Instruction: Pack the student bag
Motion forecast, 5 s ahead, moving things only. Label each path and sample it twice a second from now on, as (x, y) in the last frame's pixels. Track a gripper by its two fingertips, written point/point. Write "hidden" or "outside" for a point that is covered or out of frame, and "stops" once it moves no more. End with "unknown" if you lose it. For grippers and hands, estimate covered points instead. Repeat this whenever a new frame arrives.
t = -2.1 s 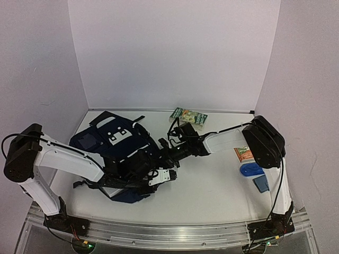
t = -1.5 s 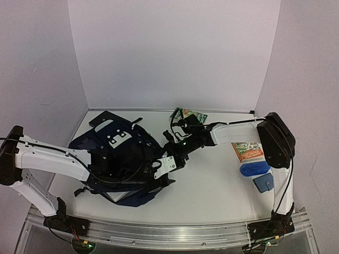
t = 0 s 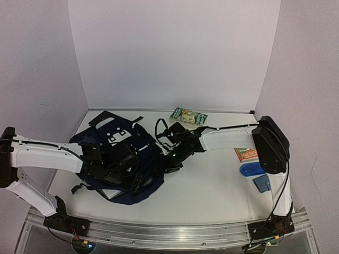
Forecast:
navy blue backpack: (119, 158) (122, 155) (125, 152) (128, 149) (129, 148) (131, 150) (131, 152) (130, 151) (135, 165) (129, 163) (132, 162)
robot's left gripper: (125, 178)/(140, 184) (124, 178)/(140, 182) (130, 171)/(145, 175) (141, 169)/(143, 170) (139, 151)/(140, 151) (143, 159)/(151, 162) (142, 165)/(154, 170) (146, 160)/(146, 160) (157, 165)/(157, 165) (155, 145)/(155, 145) (108, 147)/(108, 147)
robot's right gripper: (152, 175)/(160, 174) (155, 172)/(155, 172) (162, 155)/(162, 155) (167, 156)/(167, 156) (163, 137)/(163, 137) (172, 153)/(172, 153) (172, 155)/(172, 155) (172, 154)/(172, 154) (180, 162)/(181, 162) (182, 147)/(182, 147) (178, 148)/(179, 148)

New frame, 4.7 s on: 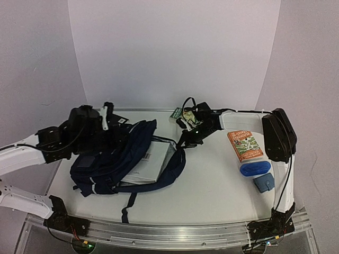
green paperback book: (189, 118) (189, 118) (189, 118) (188, 118) (188, 118) (195, 130) (198, 133) (198, 132) (193, 132) (187, 110) (177, 125)
robot's left gripper: (129, 136)/(129, 136) (114, 154)/(119, 153) (126, 136)/(147, 133) (133, 137)/(153, 135) (134, 138)/(153, 136) (133, 138)/(152, 137) (133, 138)/(152, 137) (130, 139)/(148, 137) (134, 139)/(153, 137) (141, 130)/(159, 127) (128, 124)/(143, 117)
robot's right gripper: (179, 147)/(179, 147) (175, 147)/(181, 147) (191, 112)/(202, 113) (192, 128)/(202, 121) (198, 129)/(200, 126) (200, 140)/(200, 140) (192, 139)/(202, 130) (197, 139)/(198, 139) (200, 130)/(200, 129) (202, 105)/(203, 105) (186, 111)/(186, 111)

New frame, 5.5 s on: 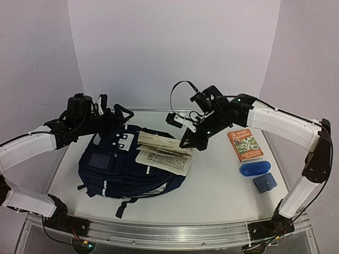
green paperback book: (165, 152) (163, 165) (162, 163) (162, 156) (158, 130) (150, 91) (145, 80) (149, 83) (171, 95) (213, 108) (221, 125)
robot's left gripper: (121, 127)/(133, 115) (137, 144)/(150, 136) (147, 151)/(157, 145) (155, 150)/(157, 149) (143, 110)/(145, 108) (133, 92)/(134, 90) (128, 85)/(128, 82) (131, 87)/(130, 84) (135, 108)/(143, 97) (162, 136)/(178, 138) (173, 156)/(185, 163)
robot's right gripper: (181, 145)/(181, 144) (180, 173)/(180, 172) (180, 172)/(179, 171) (183, 171)/(181, 164) (186, 111)/(203, 94) (167, 91)/(180, 97) (156, 89)/(160, 100) (157, 85)/(158, 90) (185, 98)/(186, 100) (223, 111)/(223, 113) (230, 127)/(230, 130)

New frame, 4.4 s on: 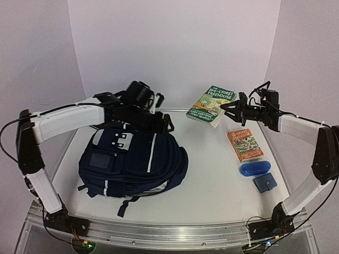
navy blue backpack: (132, 161) (132, 161) (132, 161) (131, 161) (129, 158) (131, 161) (131, 161) (132, 160) (134, 159) (137, 158) (138, 158)
green paperback book: (212, 106) (221, 123) (221, 131) (221, 131) (220, 131) (220, 131) (220, 130) (212, 132) (184, 141) (158, 153) hidden
robot's left gripper: (157, 129)/(173, 130) (173, 156)/(185, 163) (171, 158)/(182, 165) (171, 161)/(172, 163) (164, 148)/(166, 149) (169, 162)/(174, 164) (171, 162)/(172, 163) (165, 141)/(166, 141) (154, 127)/(155, 128) (157, 125)/(159, 125) (161, 127)/(162, 127)
robot's right gripper: (221, 108)/(222, 111) (229, 125)/(230, 128) (230, 132)/(231, 134) (230, 132)/(231, 134) (230, 131)/(231, 134) (230, 131)/(231, 133) (230, 131)/(231, 133) (227, 132)/(228, 134) (195, 136)/(196, 139) (163, 149)/(164, 152) (138, 148)/(139, 150)

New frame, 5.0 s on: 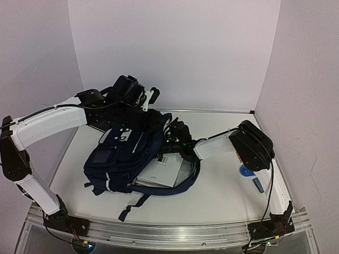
orange paperback book: (245, 145) (245, 145) (245, 145) (245, 145) (245, 145) (245, 145) (245, 145) (243, 145) (240, 144) (237, 144) (227, 144)
robot's left gripper: (161, 127)/(162, 127) (161, 127)/(162, 127) (161, 127)/(163, 127) (161, 126)/(162, 126) (161, 131)/(162, 131) (164, 142)/(167, 142) (168, 153)/(175, 155) (172, 141)/(184, 145) (174, 140)/(192, 144) (184, 142)/(200, 145) (192, 138)/(206, 139)
robot's right gripper: (137, 147)/(138, 150) (144, 144)/(149, 153) (138, 146)/(138, 148) (145, 142)/(149, 148) (186, 134)/(196, 138) (243, 131)/(258, 133) (248, 146)/(260, 147) (243, 144)/(253, 147) (254, 139)/(267, 140) (244, 147)/(253, 150) (225, 152)/(233, 155)

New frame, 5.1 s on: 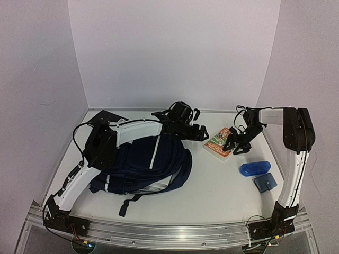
orange paperback book: (224, 144) (217, 144) (205, 145) (203, 146) (202, 146) (203, 143) (209, 130) (208, 119) (207, 112) (206, 106) (204, 109)
robot's left gripper: (193, 137)/(207, 138) (195, 141)/(208, 141) (195, 143)/(205, 141) (196, 143)/(205, 140) (196, 143)/(205, 141) (192, 142)/(204, 139) (191, 134)/(203, 130) (199, 125)/(202, 122) (197, 116)/(198, 114) (197, 109)/(198, 107) (193, 112)/(195, 108)
robot's right gripper: (225, 150)/(234, 154) (223, 142)/(234, 144) (210, 146)/(217, 147) (209, 138)/(214, 140) (208, 144)/(210, 145) (215, 137)/(216, 138) (221, 119)/(222, 120) (221, 114)/(221, 115) (218, 102)/(222, 112) (211, 110)/(212, 116) (212, 112)/(212, 114)

